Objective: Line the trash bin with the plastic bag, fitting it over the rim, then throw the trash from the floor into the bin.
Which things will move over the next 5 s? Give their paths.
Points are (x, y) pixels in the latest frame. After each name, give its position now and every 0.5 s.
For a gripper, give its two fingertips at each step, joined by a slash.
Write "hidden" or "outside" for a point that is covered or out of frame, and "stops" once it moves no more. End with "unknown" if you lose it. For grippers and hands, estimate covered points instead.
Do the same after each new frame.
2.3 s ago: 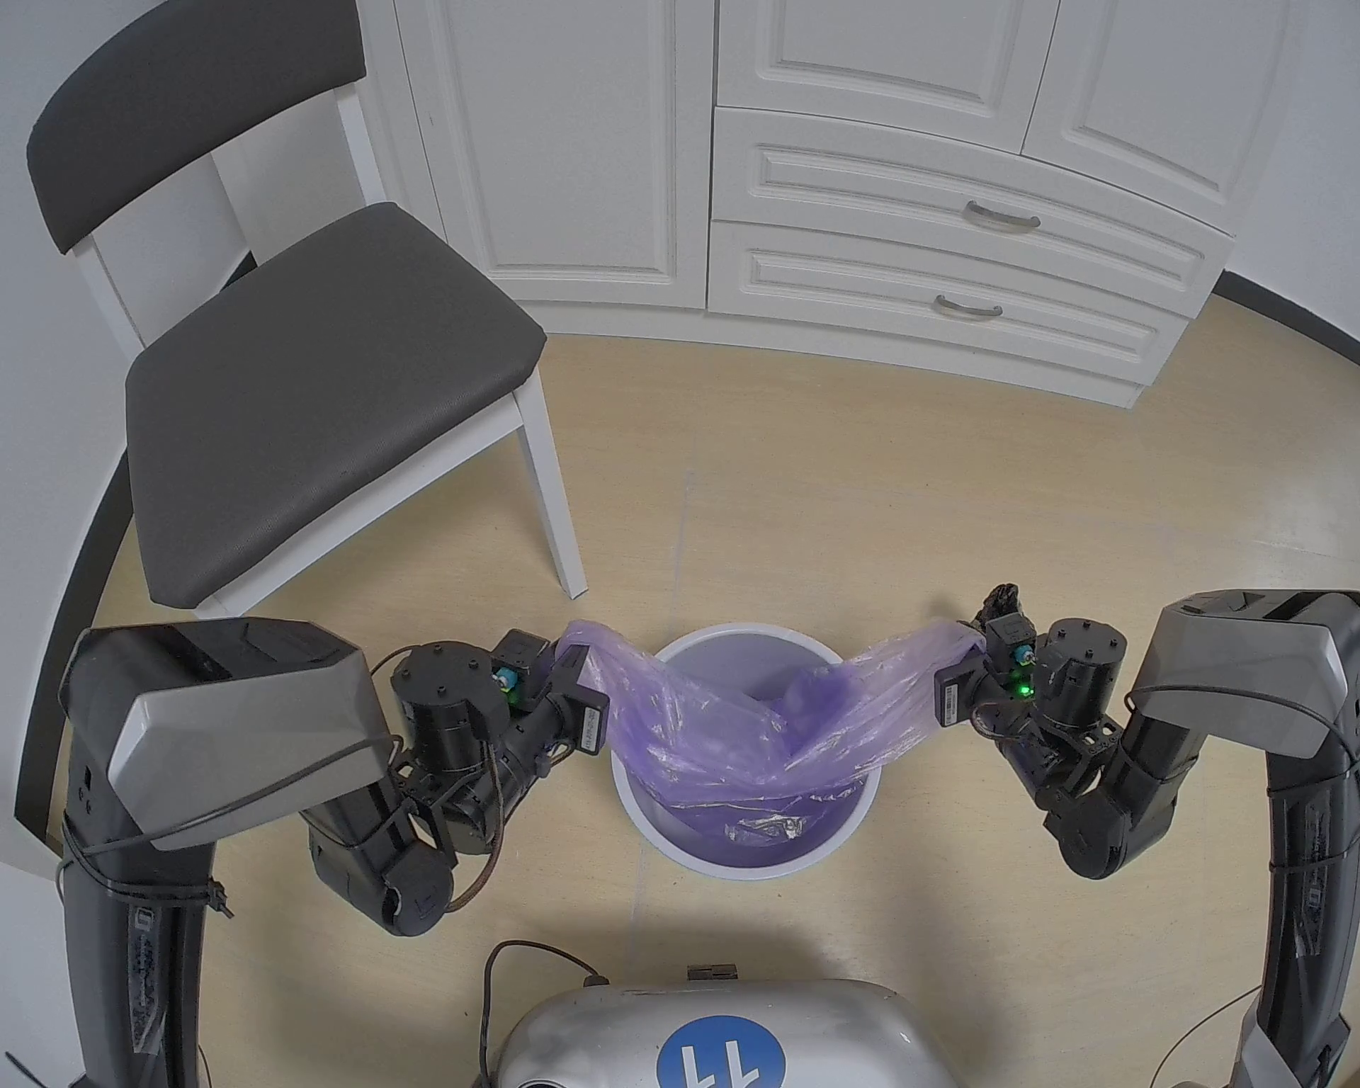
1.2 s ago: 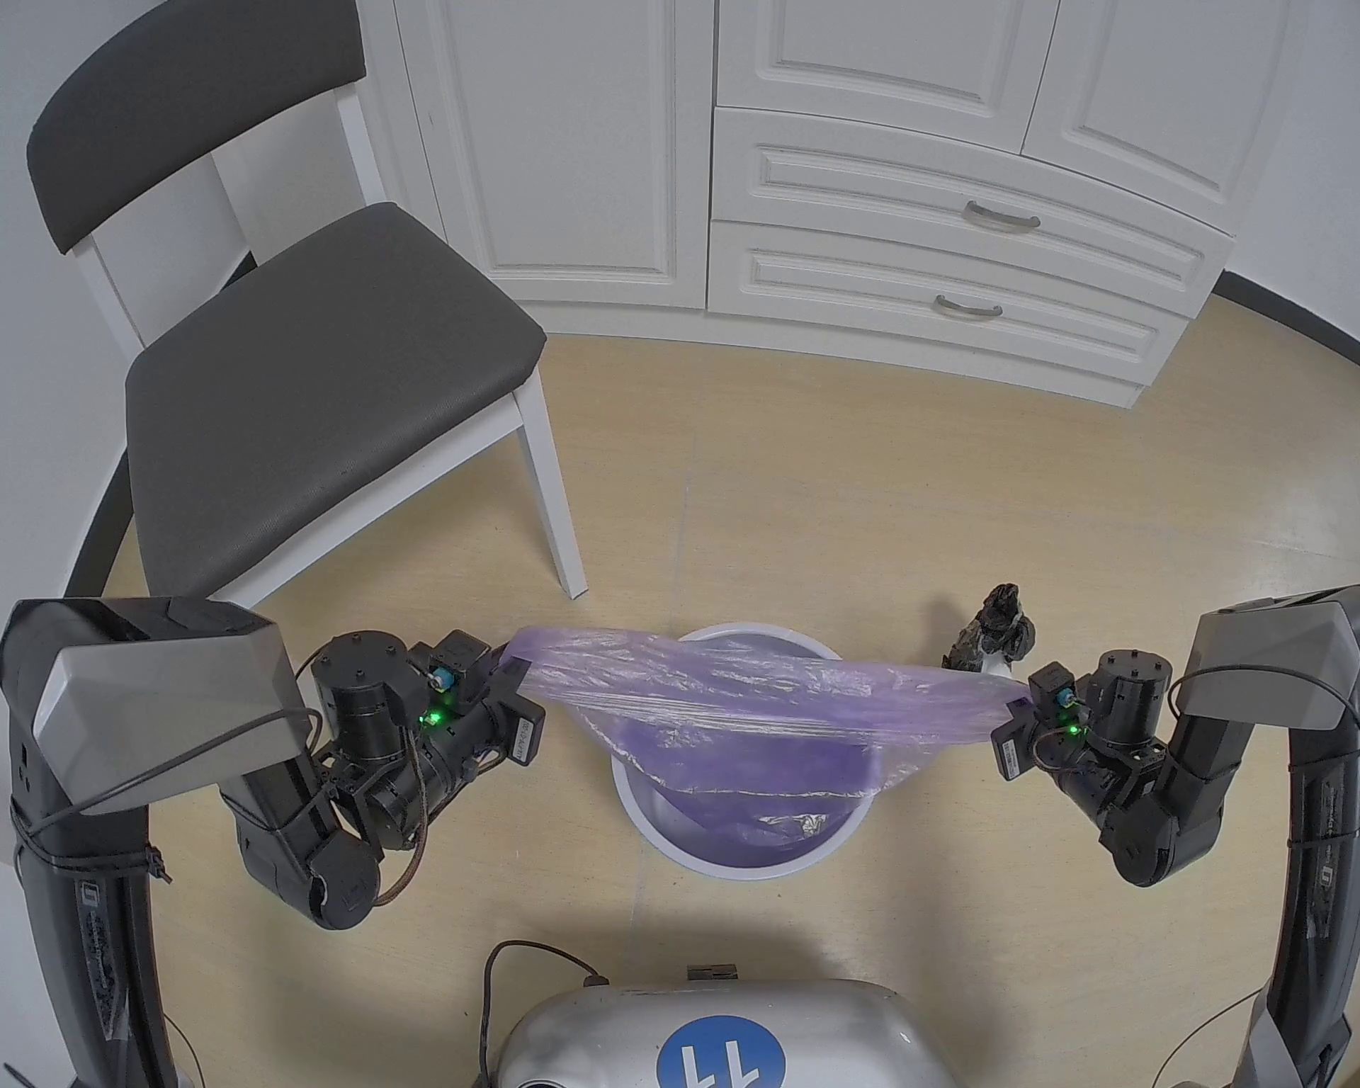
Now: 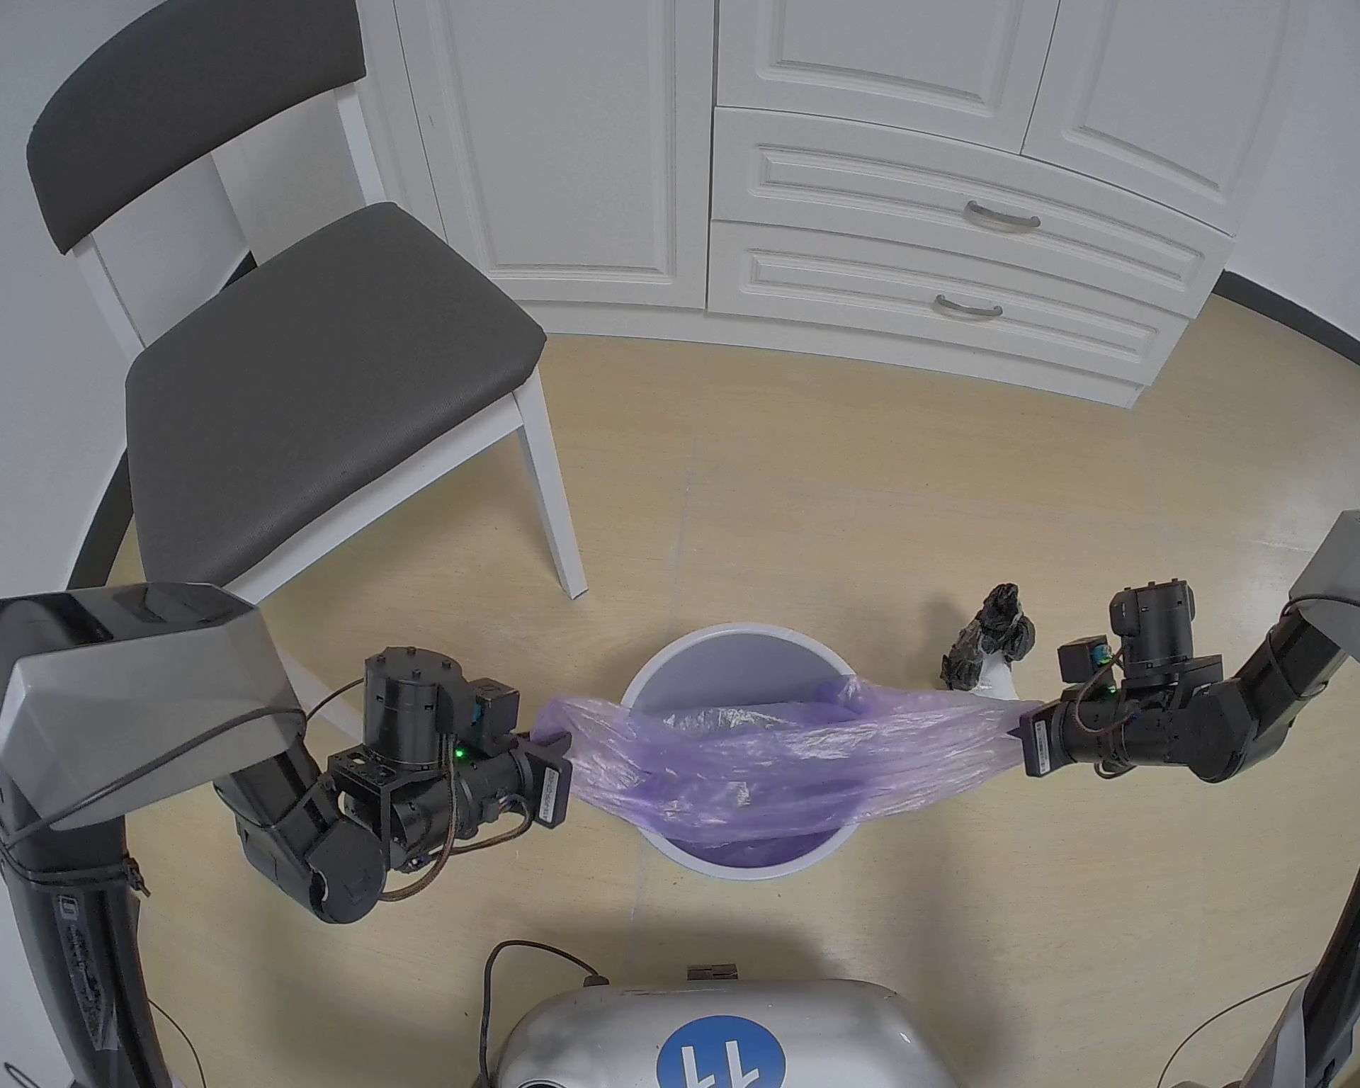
purple plastic bag: (765, 769) (783, 778) (795, 787) (802, 791) (803, 794) (789, 804) stops
robot's left gripper: (561, 735)/(566, 737) (521, 767)/(526, 770) (522, 808)/(526, 812) (565, 750)/(571, 753) (568, 760)/(573, 763) (517, 815)/(521, 819) (538, 797)/(542, 801) (542, 822)/(546, 826) (539, 848)/(543, 853) (543, 834)/(547, 838) (553, 789)/(558, 792)
robot's right gripper: (1011, 728)/(1015, 727) (1059, 792)/(1062, 788) (1067, 829)/(1069, 825) (1066, 836)/(1068, 832) (1072, 836)/(1074, 832) (1060, 869)/(1062, 864) (1040, 856)/(1042, 851) (1025, 865)/(1027, 861) (1042, 878)/(1044, 874) (1030, 874)/(1033, 869) (1026, 815)/(1029, 811)

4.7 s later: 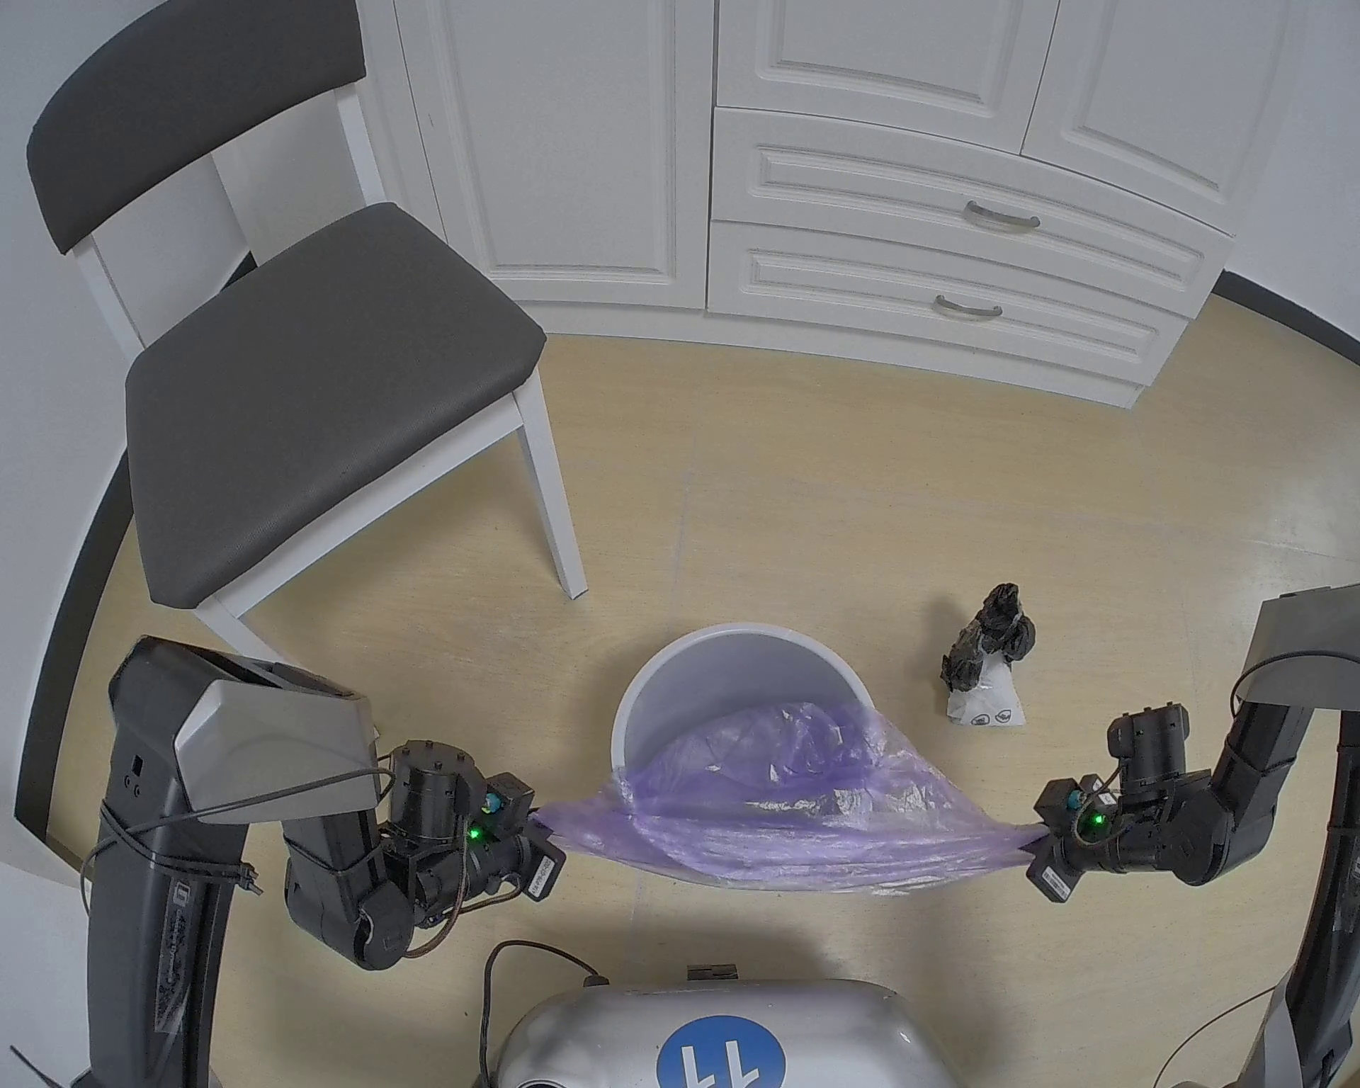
robot's left gripper: (548, 814)/(552, 817) (559, 785)/(564, 788) (552, 768)/(557, 771) (541, 769)/(546, 772) (542, 770)/(546, 773) (543, 770)/(547, 773) (542, 771)/(546, 774) (542, 766)/(546, 769) (535, 758)/(555, 771) (535, 757)/(600, 836) (499, 734)/(561, 825)
robot's right gripper: (1024, 846)/(1027, 842) (1025, 813)/(1028, 809) (1012, 794)/(1015, 791) (1014, 799)/(1019, 793) (977, 845)/(1032, 775) (1016, 822)/(1043, 765) (1049, 800)/(1064, 754) (1041, 738)/(1077, 692) (975, 685)/(1060, 637) (892, 758)/(987, 683) (823, 783)/(917, 691)

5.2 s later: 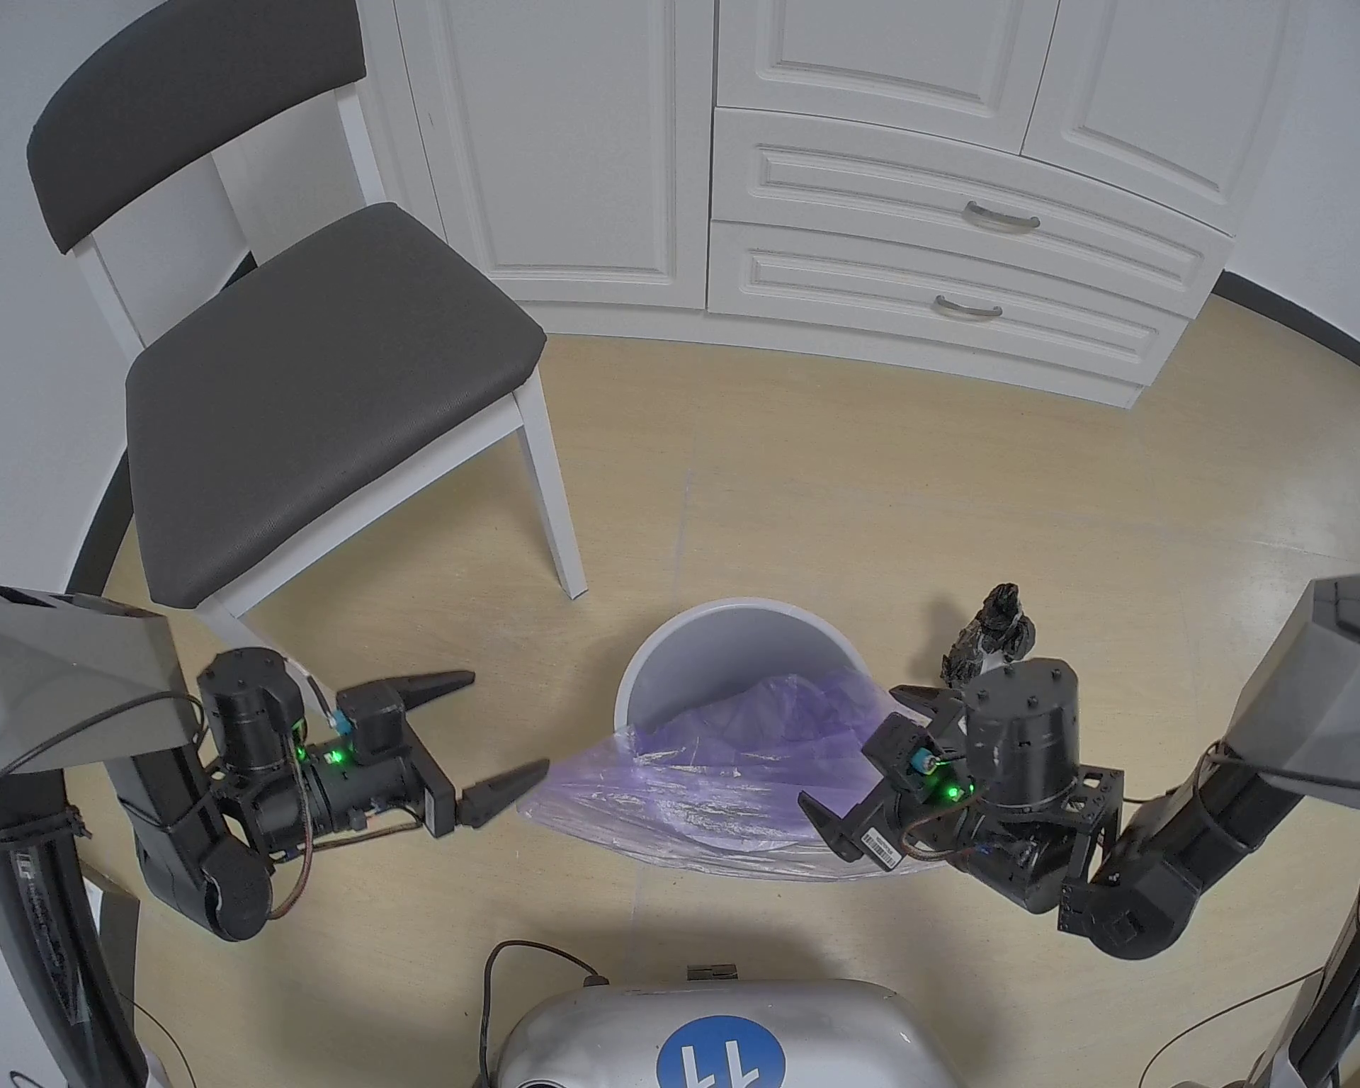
purple plastic bag: (782, 786) (782, 786) (782, 786) (782, 786) (780, 786) (771, 780) (756, 750) (739, 725) stops
robot's left gripper: (469, 678)/(542, 761) (350, 519)/(435, 585) (288, 466)/(373, 526) (273, 456)/(358, 514) (271, 455)/(355, 513) (276, 458)/(360, 517) (278, 461)/(362, 520) (278, 462)/(363, 521) (288, 471)/(372, 532) (308, 484)/(394, 553) (374, 527)/(461, 610)
robot's right gripper: (809, 795)/(895, 697) (804, 766)/(867, 643) (814, 813)/(838, 681) (778, 847)/(796, 731) (783, 833)/(794, 765) (760, 740)/(761, 734) (752, 616)/(754, 612) (740, 533)/(743, 529) (735, 551)/(738, 547) (687, 551)/(754, 473) (749, 597)/(811, 496)

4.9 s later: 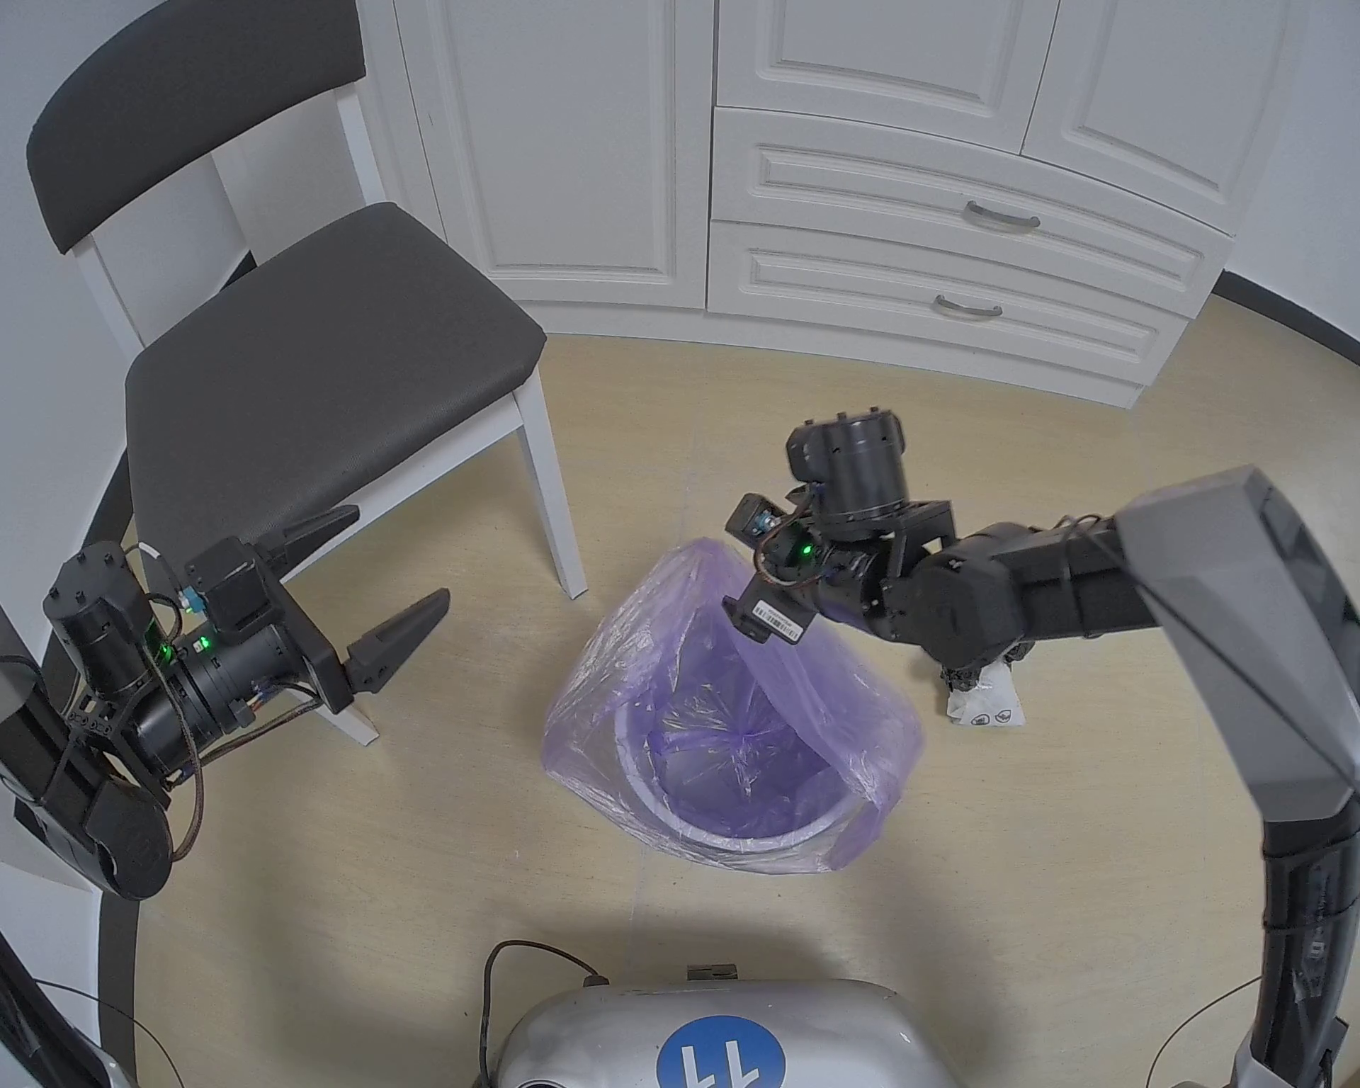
robot's left gripper: (354, 514)/(441, 593) (433, 561)/(533, 626) (500, 614)/(605, 654) (523, 651)/(623, 687) (513, 654)/(609, 686) (502, 647)/(600, 682) (457, 598)/(558, 649) (449, 522)/(558, 581) (460, 553)/(567, 585) (463, 595)/(565, 622) (475, 617)/(573, 645)
robot's right gripper: (732, 597)/(794, 500) (792, 673)/(886, 587) (773, 713)/(897, 658) (819, 766)/(929, 706) (853, 707)/(960, 661) (868, 663)/(973, 629) (868, 671)/(970, 637) (878, 672)/(980, 639) (878, 663)/(978, 631) (883, 663)/(982, 632) (887, 654)/(985, 626)

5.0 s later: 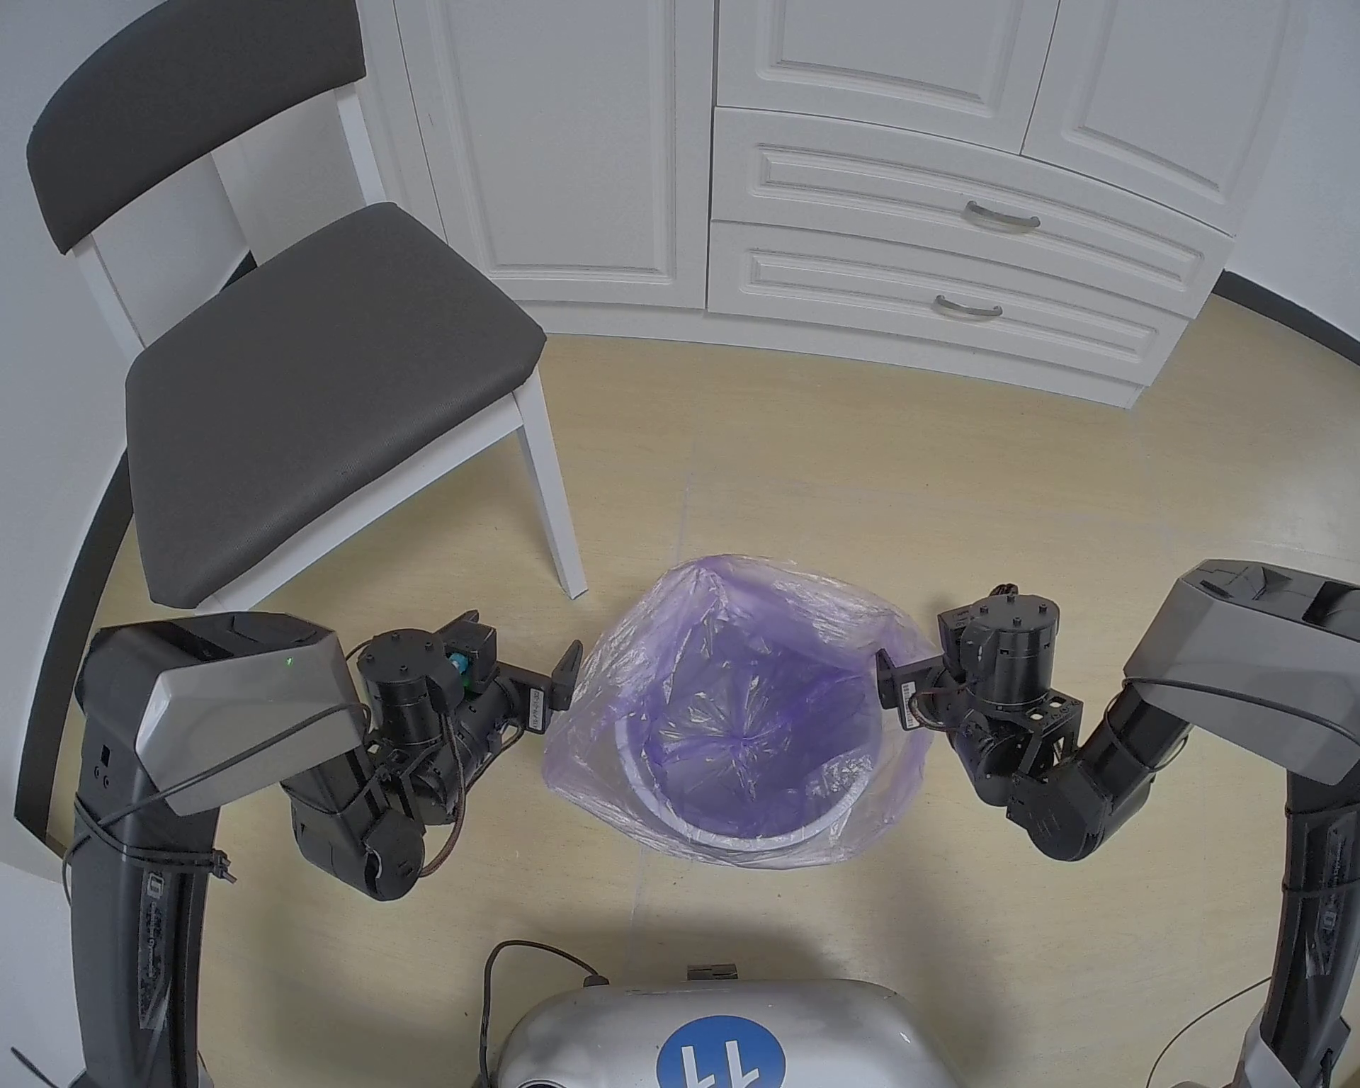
purple plastic bag: (742, 714) (742, 712) (742, 711) (742, 707) (743, 709) (745, 722) (744, 728) (688, 742) (672, 737) stops
round white trash bin: (746, 727) (746, 727) (746, 727) (746, 727) (746, 727) (746, 727) (744, 728) (686, 737) (672, 735) stops
robot's left gripper: (475, 617)/(573, 645) (488, 613)/(590, 643) (530, 639)/(633, 674) (497, 607)/(596, 631) (495, 610)/(591, 624) (492, 635)/(584, 650) (466, 615)/(558, 627) (434, 576)/(531, 586) (436, 579)/(533, 592) (414, 648)/(503, 674) (444, 682)/(531, 710)
robot's right gripper: (887, 654)/(985, 626) (883, 644)/(980, 620) (891, 626)/(986, 606) (888, 600)/(982, 587) (886, 589)/(977, 582) (892, 613)/(979, 603) (882, 667)/(969, 648) (814, 703)/(905, 682) (813, 694)/(902, 678) (832, 661)/(916, 669) (833, 608)/(913, 630)

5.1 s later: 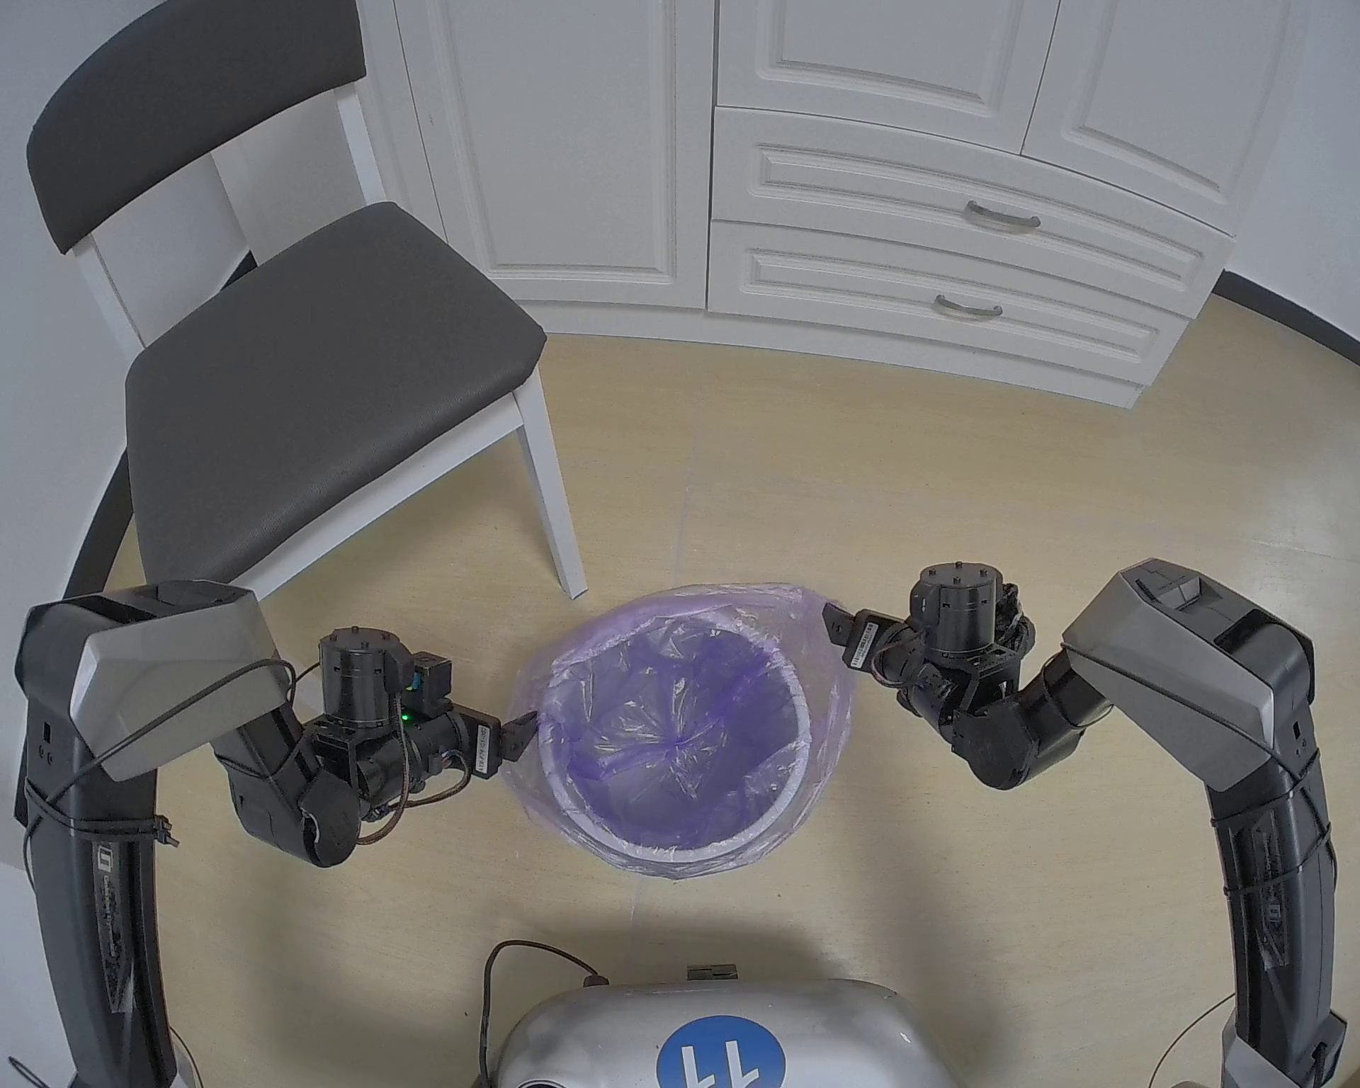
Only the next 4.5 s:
robot's left gripper: (448, 688)/(534, 716) (443, 669)/(528, 683) (438, 644)/(523, 644) (445, 678)/(529, 679) (438, 691)/(522, 694) (420, 676)/(509, 702) (433, 748)/(513, 809) (492, 779)/(581, 834) (489, 745)/(585, 797) (514, 827)/(599, 901)
robot's right gripper: (832, 610)/(912, 633) (822, 612)/(901, 636) (810, 597)/(884, 629) (806, 642)/(880, 668) (815, 650)/(891, 674) (869, 680)/(956, 669) (881, 696)/(969, 676) stops

